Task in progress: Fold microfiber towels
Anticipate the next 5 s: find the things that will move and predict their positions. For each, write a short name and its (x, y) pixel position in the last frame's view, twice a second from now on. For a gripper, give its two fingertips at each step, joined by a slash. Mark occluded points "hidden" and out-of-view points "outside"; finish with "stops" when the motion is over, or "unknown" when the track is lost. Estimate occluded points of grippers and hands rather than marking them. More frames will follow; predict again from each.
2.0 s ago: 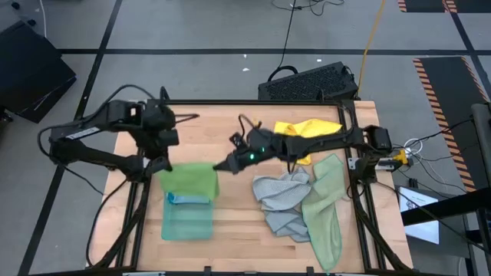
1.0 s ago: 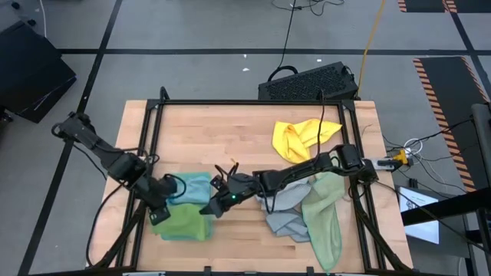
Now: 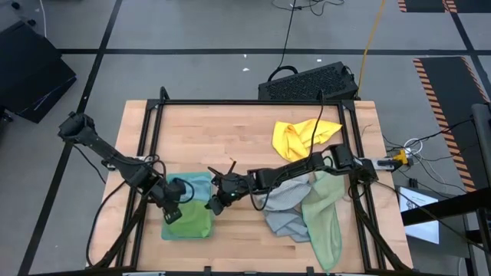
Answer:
bright green towel: (189, 219) (188, 218) (189, 218) (190, 218) (190, 220) (192, 223) (194, 225) stops
teal plastic bin: (187, 207) (187, 207) (188, 207) (189, 208) (190, 209) (191, 212) (193, 215) stops
light blue towel: (189, 190) (189, 190) (191, 190) (192, 191) (193, 192) (196, 194) (199, 197) stops
robot's left gripper: (176, 211)/(176, 211) (167, 203)/(170, 213) (189, 202)/(189, 203) (192, 205)/(192, 205) (211, 202)/(211, 202) (213, 215)/(213, 215) (207, 224)/(207, 225) (212, 235)/(212, 235) (189, 219)/(189, 219) (185, 214)/(185, 214) (187, 211)/(187, 211)
robot's right gripper: (206, 207)/(207, 206) (208, 196)/(212, 193) (210, 202)/(213, 199) (212, 205)/(215, 202) (221, 201)/(224, 197) (230, 201)/(233, 196) (229, 203)/(232, 198) (237, 210)/(240, 205) (233, 210)/(236, 205) (232, 207)/(235, 203) (232, 206)/(235, 201)

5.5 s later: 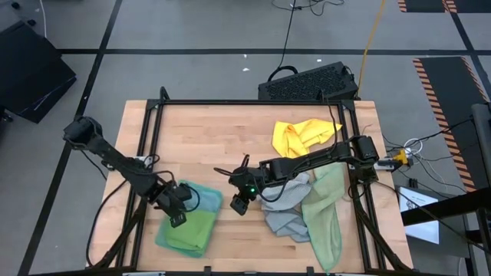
bright green towel: (189, 229) (189, 229) (189, 226) (195, 208) (199, 195) stops
teal plastic bin: (189, 219) (189, 219) (191, 217) (195, 198) (198, 185) stops
light blue towel: (198, 201) (198, 201) (199, 198) (200, 181) (200, 169) stops
robot's left gripper: (184, 209)/(184, 210) (189, 204)/(189, 205) (199, 186)/(198, 189) (201, 166)/(201, 169) (197, 154)/(197, 157) (202, 147)/(203, 150) (208, 154)/(210, 156) (215, 168)/(216, 170) (226, 187)/(228, 189) (227, 191)/(229, 193) (228, 191)/(230, 194)
robot's right gripper: (232, 206)/(235, 201) (230, 204)/(234, 199) (230, 198)/(234, 194) (235, 183)/(239, 180) (241, 176)/(247, 173) (276, 170)/(280, 164) (291, 177)/(292, 170) (306, 196)/(306, 189) (301, 202)/(301, 190) (300, 189)/(301, 179) (296, 187)/(296, 187)

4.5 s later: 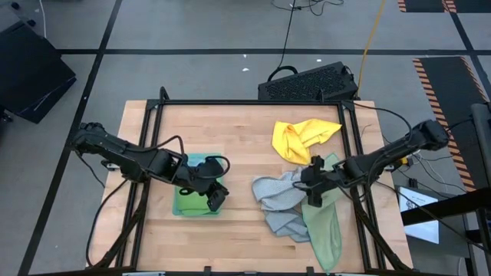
light grey towel: (282, 190) (280, 191) (282, 191) (283, 190) (283, 190) (282, 188) (278, 189) (273, 189) stops
robot's left gripper: (227, 191)/(229, 193) (228, 191)/(230, 194) (243, 182)/(245, 189) (259, 168)/(264, 182) (263, 163)/(268, 175) (262, 171)/(263, 172) (254, 174)/(254, 174) (249, 175)/(249, 175) (250, 164)/(250, 164) stops
robot's right gripper: (300, 189)/(301, 179) (296, 187)/(296, 187) (277, 180)/(277, 180) (284, 176)/(284, 176) (288, 177)/(288, 177) (286, 174)/(286, 174) (287, 171)/(287, 170) (292, 177)/(295, 174) (292, 194)/(295, 189) (292, 196)/(295, 187) (303, 195)/(304, 184)

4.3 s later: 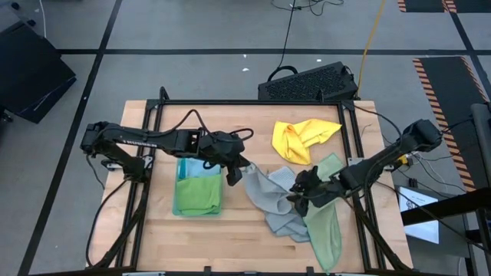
light grey towel: (269, 189) (270, 189) (270, 189) (270, 190) (269, 197) (269, 204) (268, 208) (267, 194) (269, 178) stops
robot's left gripper: (250, 164)/(250, 164) (247, 164)/(247, 164) (248, 163)/(248, 163) (247, 163)/(247, 163) (246, 163)/(246, 163) (242, 172)/(242, 172) (236, 200)/(236, 200) (243, 153)/(243, 153) (242, 152)/(243, 152) (247, 157)/(250, 164) (249, 147)/(252, 160)
robot's right gripper: (287, 198)/(290, 191) (303, 194)/(305, 184) (303, 192)/(303, 182) (301, 183)/(301, 179) (298, 186)/(298, 186) (288, 184)/(288, 184) (303, 204)/(303, 204) (309, 179)/(309, 179) (299, 153)/(299, 153) (297, 145)/(297, 145) (294, 141)/(294, 141)

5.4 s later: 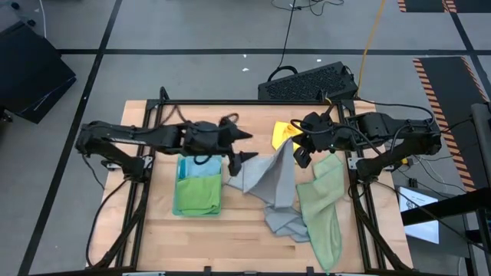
light grey towel: (267, 176) (267, 176) (266, 177) (265, 177) (264, 177) (263, 174) (262, 172) (262, 168) (260, 160) stops
robot's left gripper: (253, 137)/(258, 154) (278, 144)/(282, 161) (279, 144)/(281, 155) (278, 145)/(278, 145) (270, 153)/(270, 154) (270, 147)/(270, 147) (270, 137)/(270, 137) (279, 129)/(279, 130) (266, 104)/(273, 112) (238, 120)/(245, 128) (245, 165)/(247, 176)
robot's right gripper: (294, 139)/(294, 139) (293, 142)/(293, 142) (292, 144)/(292, 144) (290, 147)/(290, 147) (277, 162)/(281, 156) (265, 177)/(270, 171) (268, 162)/(276, 153) (275, 169)/(283, 160) (285, 183)/(289, 174) (283, 181)/(288, 173) (286, 184)/(289, 177)

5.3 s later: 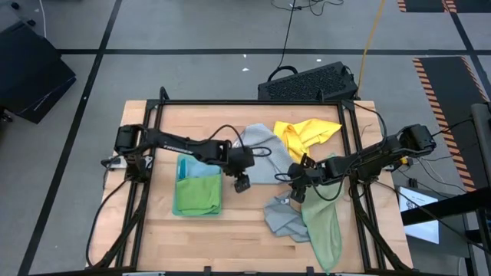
light grey towel: (261, 156) (261, 156) (261, 156) (263, 156) (265, 156) (266, 157) (266, 157) (270, 134) (265, 122) (259, 149) (261, 162)
robot's left gripper: (245, 171)/(249, 182) (247, 173)/(251, 183) (245, 180)/(248, 191) (245, 181)/(247, 193) (242, 179)/(244, 191) (240, 178)/(241, 184) (244, 180)/(244, 180) (241, 112)/(241, 112) (237, 106)/(237, 107) (232, 177)/(232, 177) (230, 200)/(230, 200)
robot's right gripper: (289, 184)/(291, 178) (289, 182)/(290, 177) (290, 181)/(290, 181) (292, 173)/(292, 173) (304, 156)/(304, 156) (306, 158)/(306, 158) (304, 160)/(304, 160) (320, 101)/(320, 101) (308, 89)/(308, 89) (296, 152)/(296, 152) (304, 172)/(304, 172)

